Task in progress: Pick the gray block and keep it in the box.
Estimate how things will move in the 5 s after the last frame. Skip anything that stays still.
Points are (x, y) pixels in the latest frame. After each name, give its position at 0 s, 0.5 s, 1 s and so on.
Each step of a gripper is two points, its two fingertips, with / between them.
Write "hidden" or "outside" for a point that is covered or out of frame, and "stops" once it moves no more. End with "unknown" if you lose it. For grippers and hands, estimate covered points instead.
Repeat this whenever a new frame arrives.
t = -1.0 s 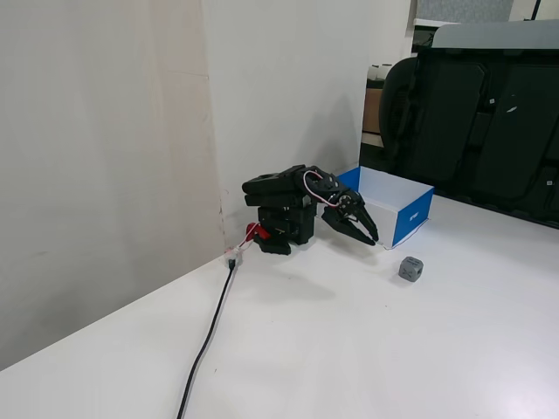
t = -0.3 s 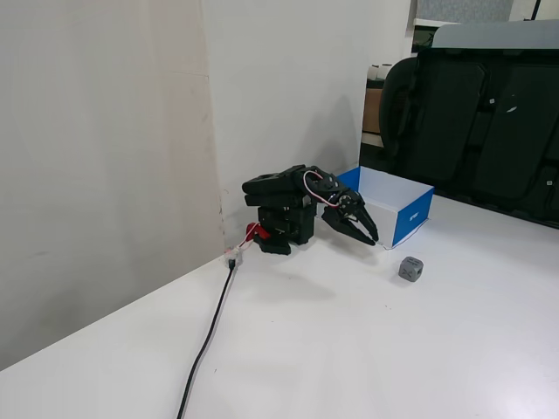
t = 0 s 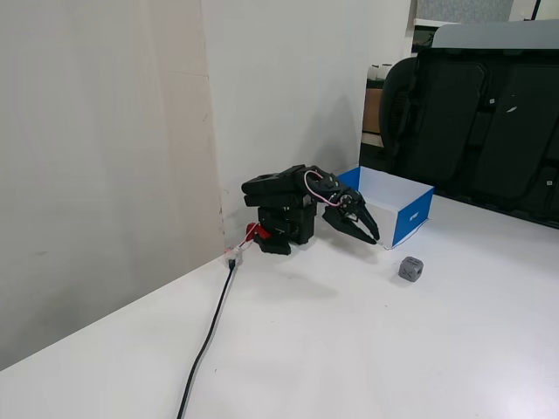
gray block: (411, 269) (411, 269) (411, 269) (411, 269) (411, 269) (411, 269) (406, 265) (407, 212) (389, 166) (387, 181) (403, 213)
black robot gripper: (376, 244)/(379, 239) (378, 212)/(381, 207) (388, 227)/(393, 224) (383, 244)/(411, 240) (391, 258)/(430, 255) (394, 268)/(432, 271) (395, 268)/(421, 272) (400, 219)/(416, 217) (385, 175)/(397, 167) (379, 169)/(391, 163) (391, 180)/(400, 177)

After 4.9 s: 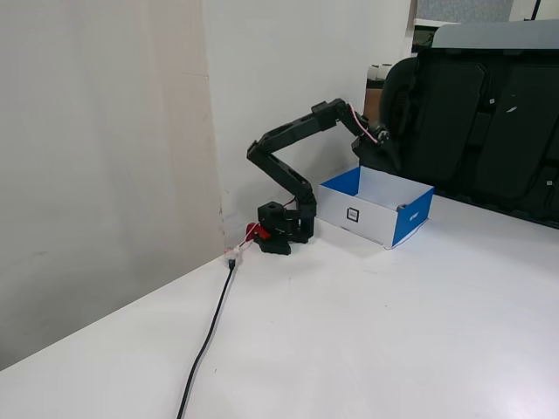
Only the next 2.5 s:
black robot gripper: (389, 172)/(399, 169) (398, 211)/(405, 208) (398, 237)/(402, 233) (384, 242)/(388, 237) (376, 244)/(380, 239) (376, 244)/(380, 239)

